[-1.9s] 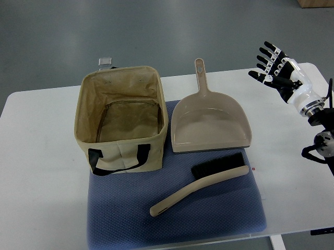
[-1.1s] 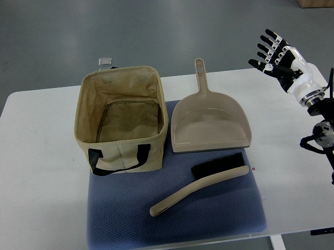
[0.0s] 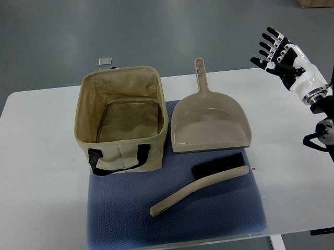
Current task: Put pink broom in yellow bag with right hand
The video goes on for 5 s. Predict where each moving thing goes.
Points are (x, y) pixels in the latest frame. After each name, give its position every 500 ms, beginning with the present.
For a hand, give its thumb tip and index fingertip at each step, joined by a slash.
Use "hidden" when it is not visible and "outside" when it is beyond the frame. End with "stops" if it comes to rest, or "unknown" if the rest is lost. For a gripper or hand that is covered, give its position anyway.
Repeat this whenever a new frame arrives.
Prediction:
white and black robot hand: (250, 60)/(268, 28) (252, 56)/(268, 23) (238, 66)/(245, 20) (220, 109)/(196, 58) (221, 155)/(172, 126) (207, 183)/(155, 167) (199, 200)/(149, 187) (197, 209)/(151, 199) (196, 204)/(159, 196) (194, 199)/(168, 193) (192, 194)/(176, 190)

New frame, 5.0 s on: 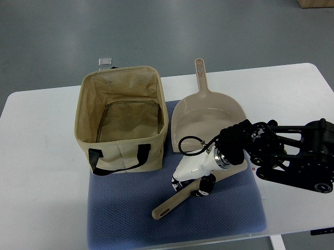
pink hand broom with black bristles: (202, 180) (209, 161) (221, 137) (233, 106) (231, 71) (226, 34) (189, 18) (125, 52) (110, 76) (103, 108) (98, 137)
white and black robot hand: (192, 194)/(176, 190) (197, 169)/(183, 163) (212, 140)/(198, 130) (229, 106)/(220, 104) (228, 67)/(219, 67) (222, 26)/(213, 26) (184, 9)/(175, 9) (121, 51)/(112, 53) (108, 77)/(98, 78) (124, 71)/(95, 48) (151, 43)/(106, 10)

